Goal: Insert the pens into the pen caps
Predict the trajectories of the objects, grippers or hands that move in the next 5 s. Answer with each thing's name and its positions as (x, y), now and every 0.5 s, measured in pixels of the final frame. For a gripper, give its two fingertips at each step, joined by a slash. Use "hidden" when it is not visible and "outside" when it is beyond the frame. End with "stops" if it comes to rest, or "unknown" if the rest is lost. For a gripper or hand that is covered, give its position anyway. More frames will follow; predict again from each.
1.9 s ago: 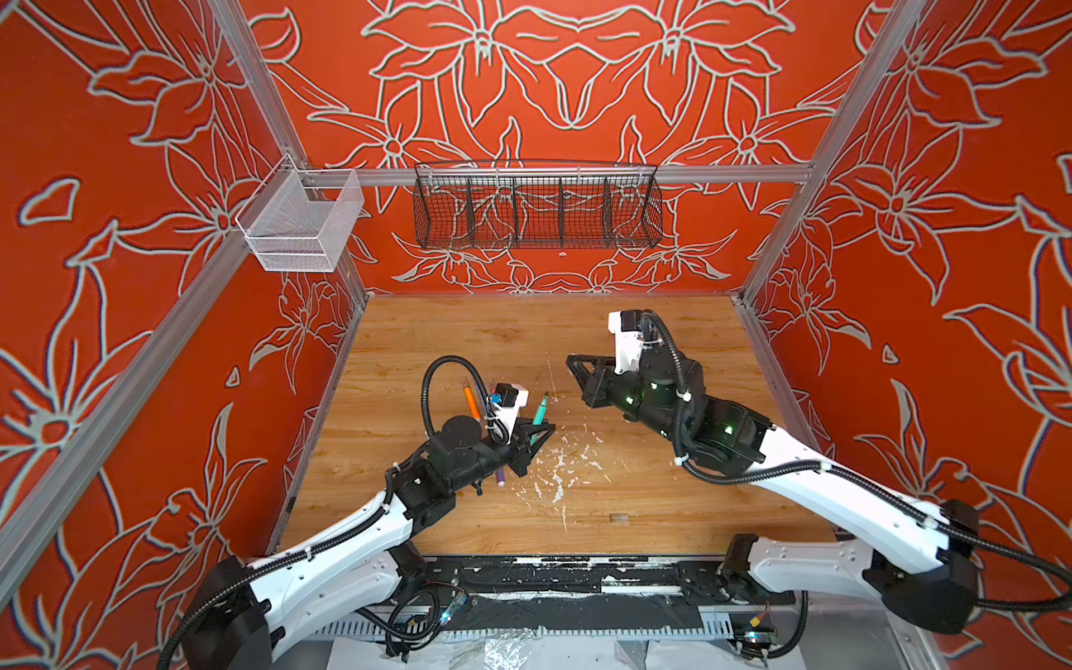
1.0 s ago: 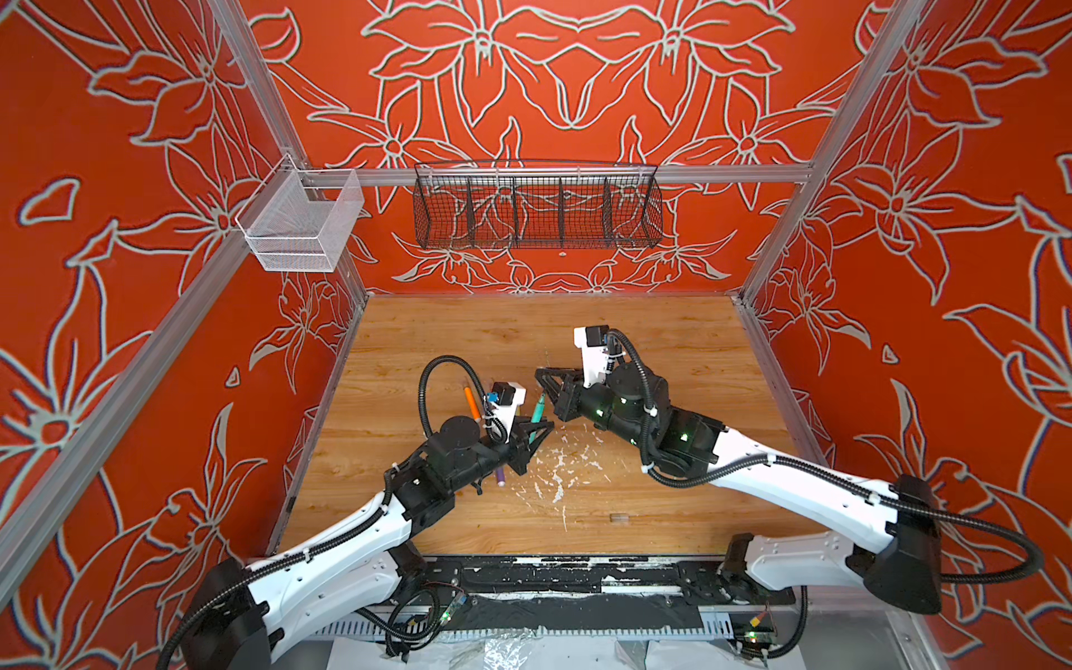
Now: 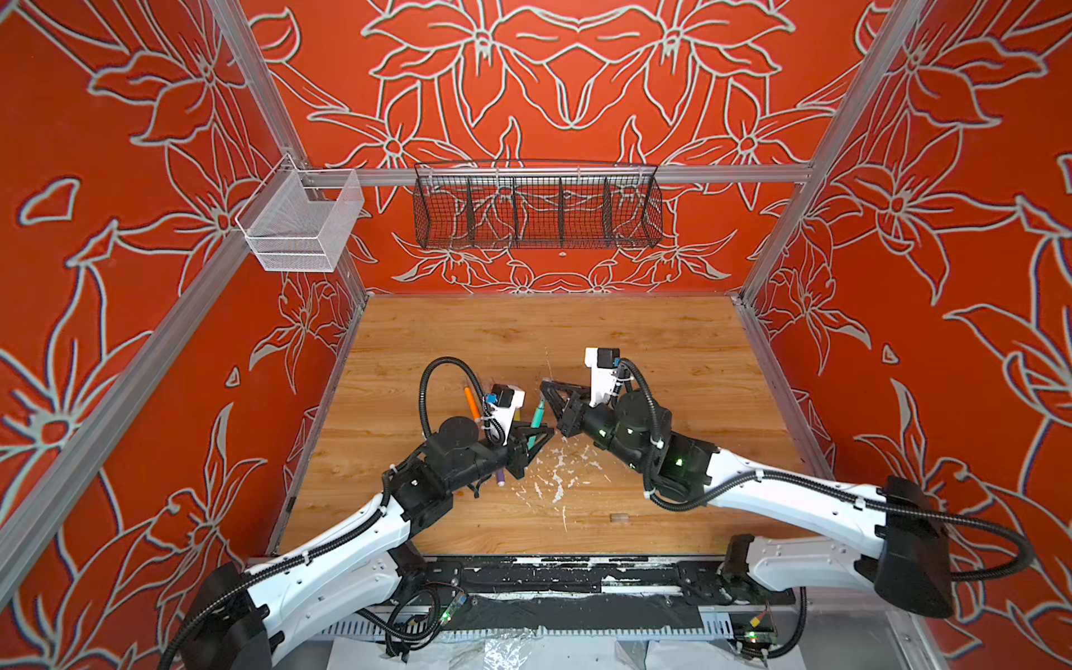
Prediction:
right gripper: (539, 385)/(544, 380) (538, 395)/(543, 390) (533, 400)/(538, 395) (534, 402)/(544, 397) (543, 399)/(561, 393) (522, 387)/(545, 382) (519, 384)/(536, 379) (521, 386)/(531, 383) (527, 377)/(534, 374) (539, 378)/(547, 373) (589, 385)/(603, 383)

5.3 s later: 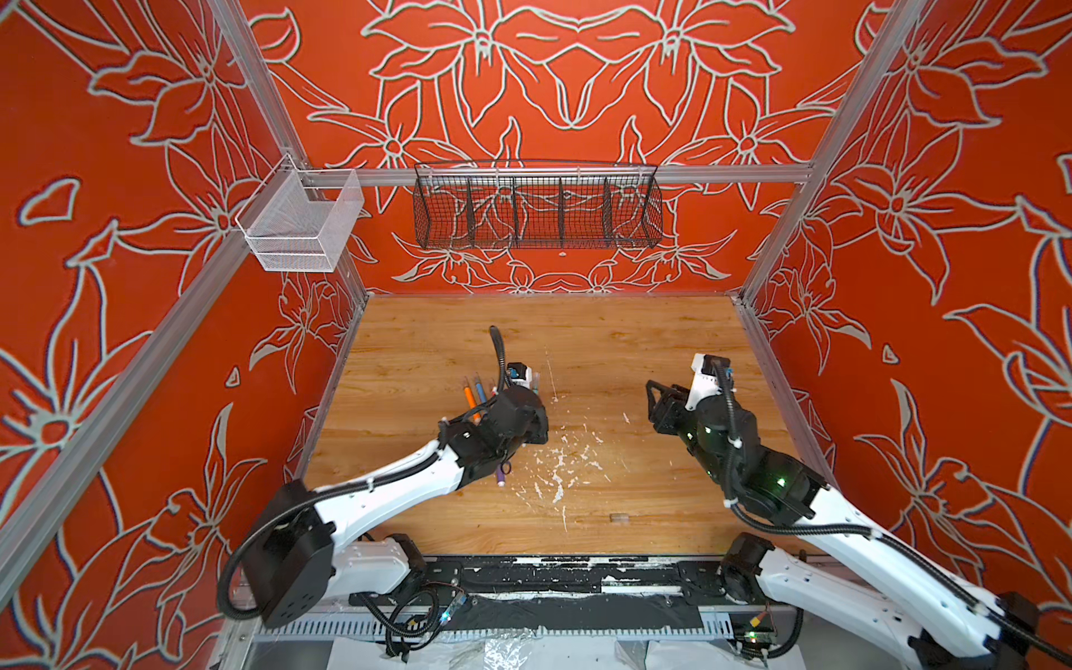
purple pen: (498, 462) (498, 462) (498, 462) (498, 462) hidden hidden hidden hidden hidden (540, 397) (554, 413)
left gripper: (543, 424)/(534, 420) (539, 426)/(531, 423) (536, 427)/(528, 425) (539, 427)/(525, 425) (526, 442)/(510, 442) (514, 458)/(497, 458) (505, 467)/(492, 467) (508, 456)/(500, 456) (524, 424)/(515, 423) (544, 407)/(534, 404) (559, 421)/(549, 416)
right gripper: (648, 385)/(672, 387) (667, 408)/(681, 397) (682, 426)/(688, 405) (683, 428)/(690, 407) (683, 429)/(690, 407) (683, 429)/(690, 407) (683, 429)/(690, 407) (680, 432)/(689, 410) (646, 426)/(661, 413) (593, 416)/(611, 411) (560, 415)/(574, 407)

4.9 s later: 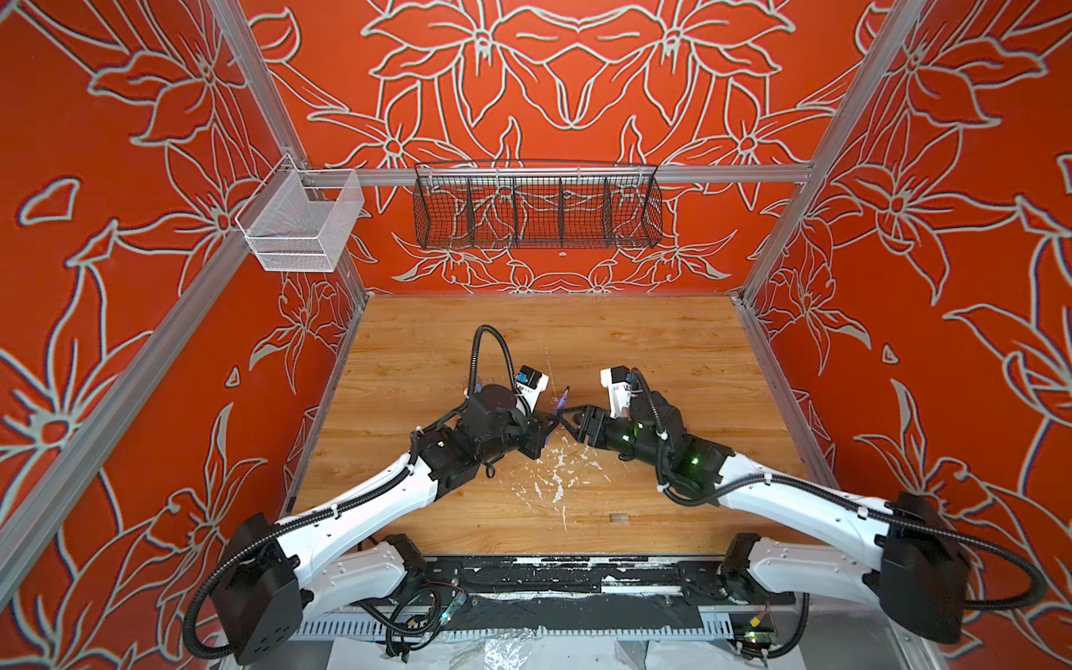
purple pen: (554, 412) (553, 419) (554, 420) (554, 422) (550, 419) (542, 410) (526, 400) stops
left gripper: (558, 420)/(548, 415) (563, 424)/(553, 417) (568, 427)/(558, 420) (567, 429)/(557, 422) (561, 427)/(551, 420) (550, 416)/(540, 411) (534, 405)/(524, 402) stops
right gripper: (561, 417)/(574, 409) (558, 407)/(573, 399) (554, 409)/(568, 402) (554, 409)/(566, 402) (555, 413)/(568, 407) (577, 442)/(588, 435) (608, 520)/(616, 505) (613, 541)/(612, 521) (608, 535)/(607, 515) (608, 530)/(609, 513) (606, 527)/(608, 512)

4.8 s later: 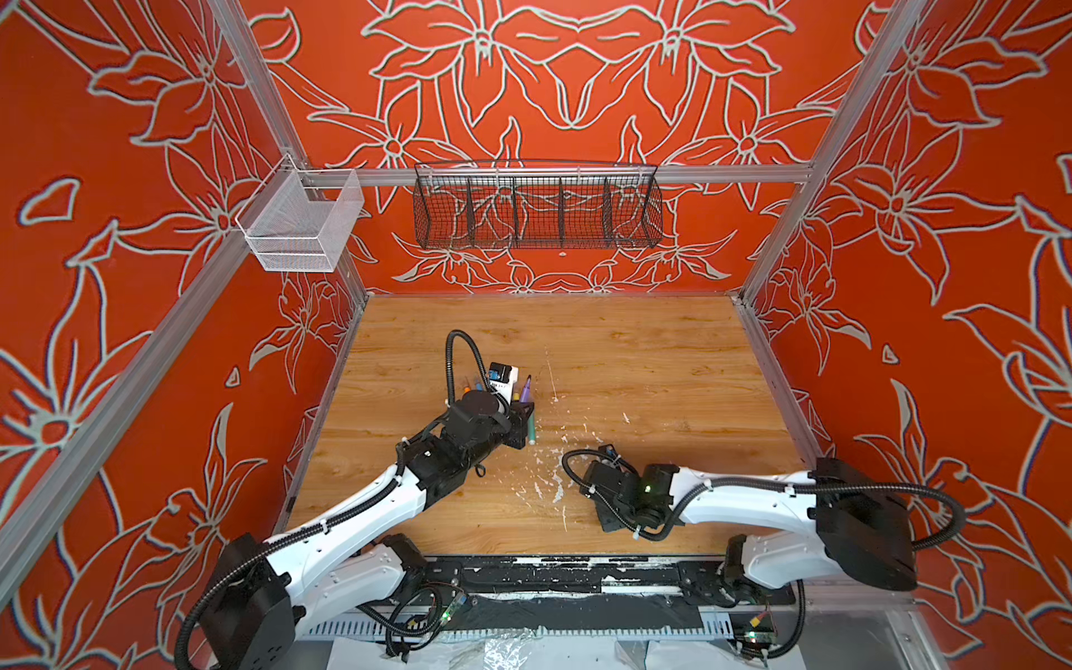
purple pen: (526, 400) (526, 400) (526, 400) (526, 403) (528, 417) stops
clear pen cap: hidden hidden hidden hidden hidden (582, 387) (553, 377) (544, 382) (541, 392) stops
left gripper: (533, 405)/(523, 402) (533, 405)/(523, 402) (533, 405)/(523, 402) (534, 408)/(524, 404) (543, 420)/(533, 415) (551, 429)/(541, 424) stops
right gripper: (608, 528)/(610, 511) (602, 525)/(606, 513) (599, 522)/(603, 514) (600, 506)/(604, 499) (613, 429)/(616, 424) (579, 386)/(584, 381) (549, 375)/(554, 370) (541, 380)/(546, 375) (538, 390)/(543, 385) (531, 399)/(538, 395) (534, 429)/(546, 420)

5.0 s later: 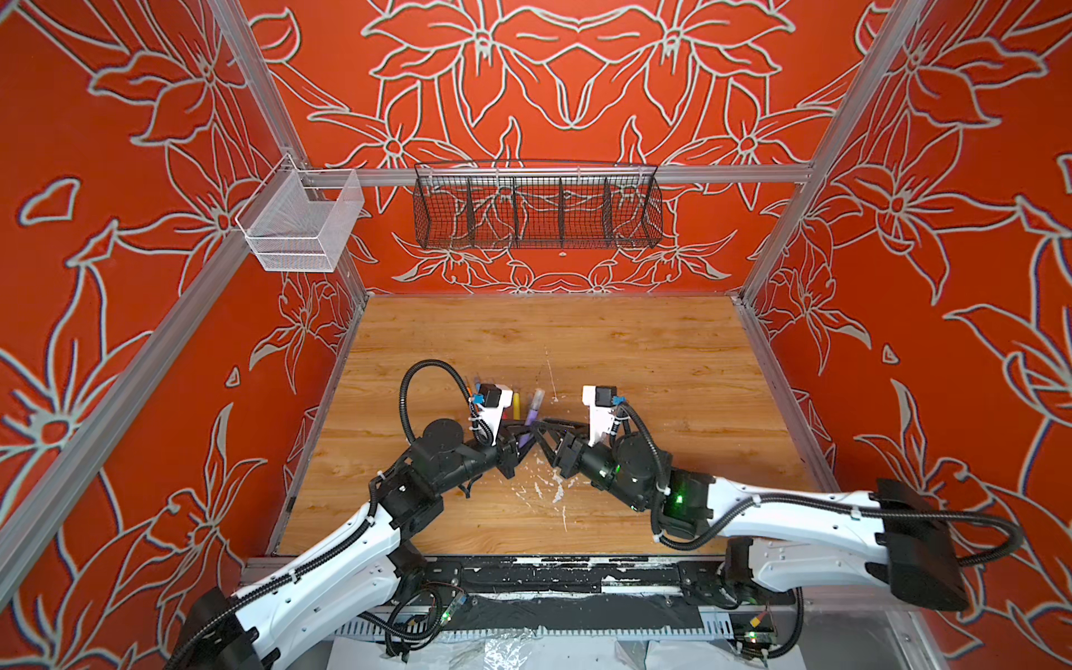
purple pen: (529, 424) (529, 424) (529, 424) (530, 423) (534, 419) (541, 419) (553, 399) hidden hidden hidden (539, 430)
clear pen cap: (538, 397) (538, 397) (538, 397) (538, 396) (542, 392) (554, 392) (556, 374) hidden hidden hidden hidden
left gripper: (546, 429)/(536, 424) (546, 427)/(536, 424) (546, 427)/(536, 424) (548, 425)/(538, 421) (550, 422)/(540, 416) (554, 419)/(544, 410) (565, 402)/(554, 399) (551, 437)/(543, 435) (547, 433)/(539, 431) (548, 430)/(534, 429) (554, 414)/(538, 412)
right gripper: (534, 429)/(546, 420) (534, 392)/(554, 387) (521, 387)/(544, 384) (525, 381)/(537, 378) (530, 377)/(539, 372) (543, 370)/(551, 365) (601, 353)/(623, 353) (668, 402)/(737, 405) (678, 396)/(748, 404) (680, 395)/(750, 404) (687, 400)/(755, 410)

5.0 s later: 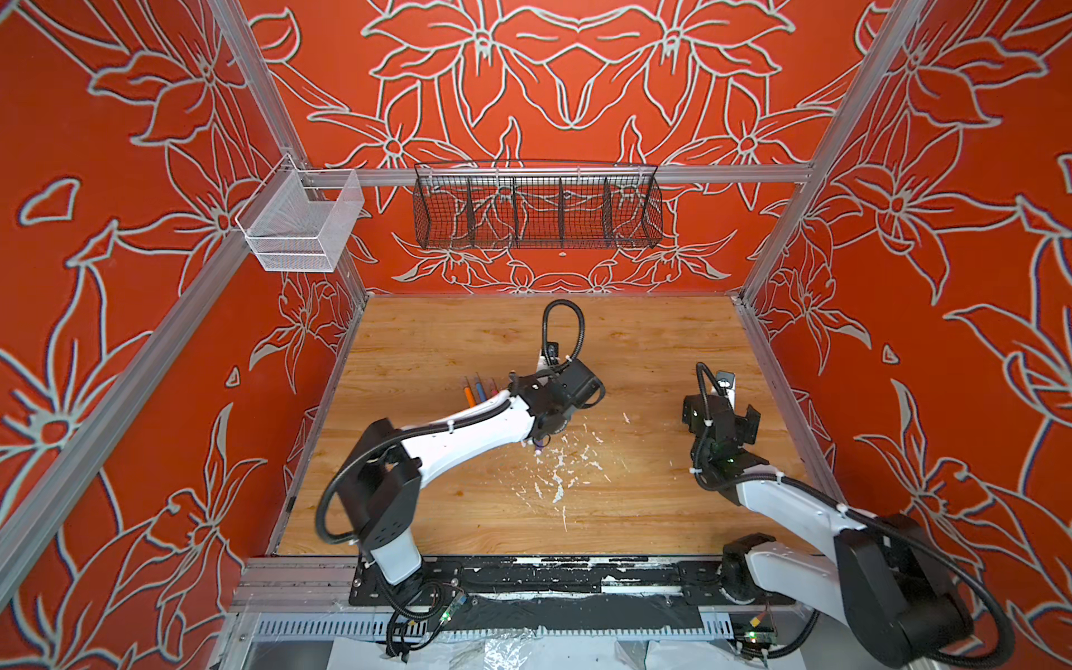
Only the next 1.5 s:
left gripper: (554, 414)/(538, 412) (461, 422)/(446, 419) (447, 402)/(394, 410) (449, 395)/(397, 402)

